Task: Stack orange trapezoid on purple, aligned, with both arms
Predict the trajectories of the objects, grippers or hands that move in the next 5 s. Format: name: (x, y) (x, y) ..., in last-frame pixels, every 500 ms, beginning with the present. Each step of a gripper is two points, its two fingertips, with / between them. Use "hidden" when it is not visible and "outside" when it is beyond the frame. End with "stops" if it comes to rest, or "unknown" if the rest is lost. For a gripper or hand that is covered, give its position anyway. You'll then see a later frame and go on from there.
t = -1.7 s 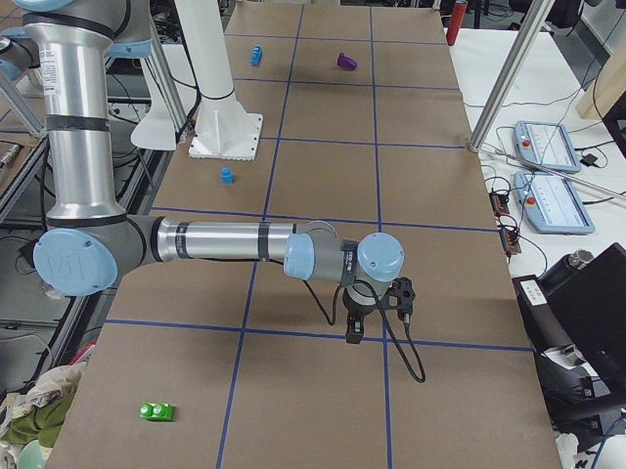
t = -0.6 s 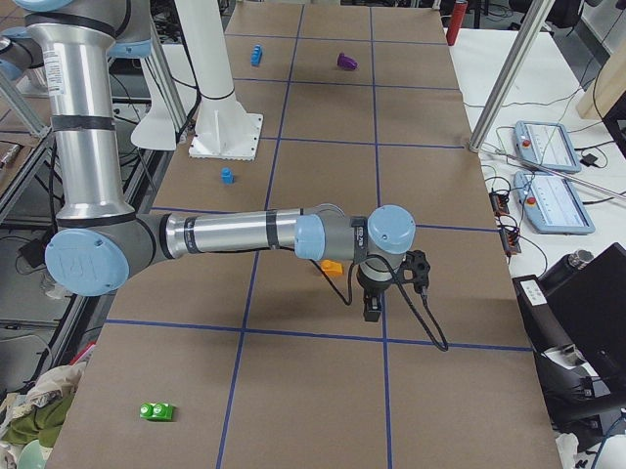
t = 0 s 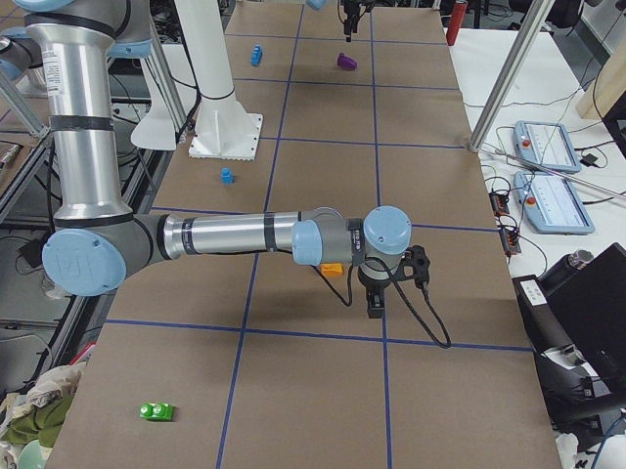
purple trapezoid block: (346, 62) (346, 62) (347, 61) (348, 60) (350, 59) (356, 68) (367, 84) (369, 106) (366, 131) (365, 134) (364, 136)
robot's left gripper: (354, 34)/(348, 43) (349, 51)/(342, 59) (345, 57)/(339, 65) (343, 60)/(338, 66) (342, 60)/(340, 63) (355, 63)/(352, 66) (366, 77)/(362, 81) (362, 107)/(358, 111) (360, 129)/(356, 134) (358, 135)/(353, 139) (361, 130)/(350, 142)

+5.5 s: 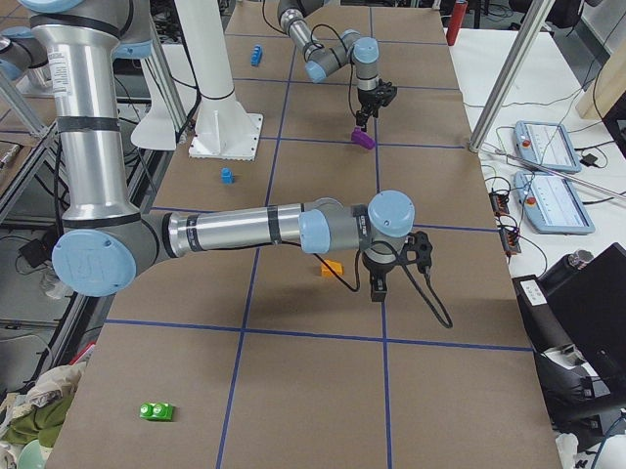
orange trapezoid block: (332, 269) (332, 269) (332, 269) (332, 269) (335, 263) (338, 257) (346, 229) (359, 176) (371, 122) (368, 121) (364, 122)
robot's left gripper: (374, 119)/(363, 132) (379, 100)/(370, 113) (379, 78)/(370, 91) (377, 74)/(368, 87) (375, 74)/(366, 87) (374, 74)/(366, 87) (377, 69)/(368, 82) (383, 48)/(374, 61) (386, 22)/(376, 34) (385, 15)/(375, 26) (384, 14)/(375, 25)
robot's right gripper: (372, 260)/(375, 293) (358, 238)/(358, 267) (341, 243)/(343, 269) (330, 253)/(333, 278) (327, 258)/(329, 282) (329, 264)/(329, 273) (347, 232)/(347, 241) (374, 167)/(372, 175) (369, 119)/(365, 125) (368, 116)/(362, 120) (363, 120)/(357, 123)

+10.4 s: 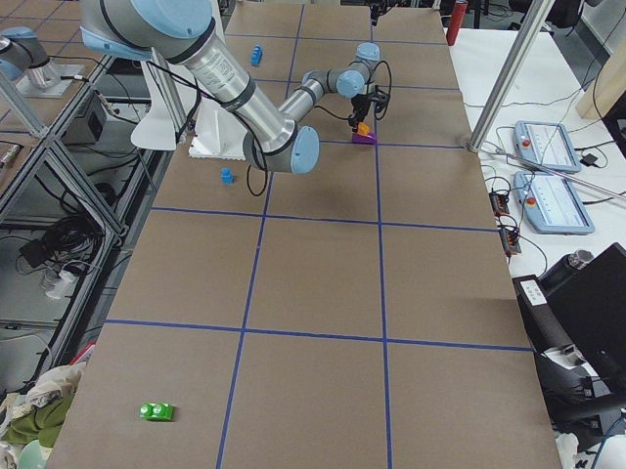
robot's left gripper: (382, 16)/(373, 27) (382, 16)/(373, 27) (381, 16)/(372, 27) (381, 16)/(372, 27) (381, 16)/(372, 27) (380, 15)/(370, 26) (374, 11)/(365, 22) outside/(356, 6) outside outside outside
robot's right gripper: (358, 128)/(354, 132) (357, 128)/(354, 133) (358, 131)/(354, 135) (358, 131)/(355, 136) (364, 123)/(358, 134) (382, 112)/(373, 127) (401, 151)/(399, 170) (395, 239)/(402, 266) (372, 294)/(377, 327) (363, 301)/(364, 336) (362, 297)/(362, 331)

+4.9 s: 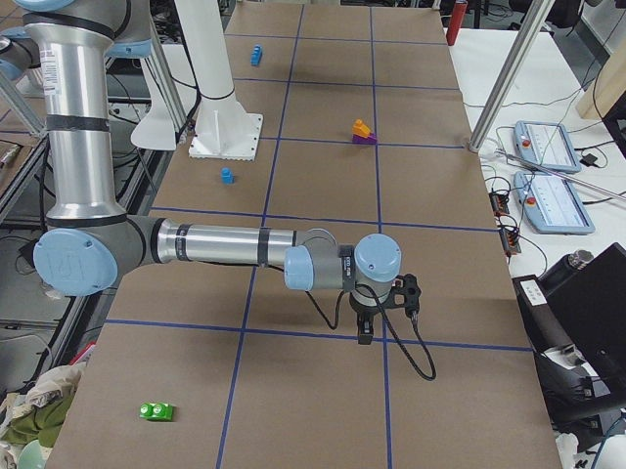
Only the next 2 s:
robot's right gripper: (362, 301)/(363, 335) (356, 286)/(354, 320) (350, 287)/(347, 322) stops

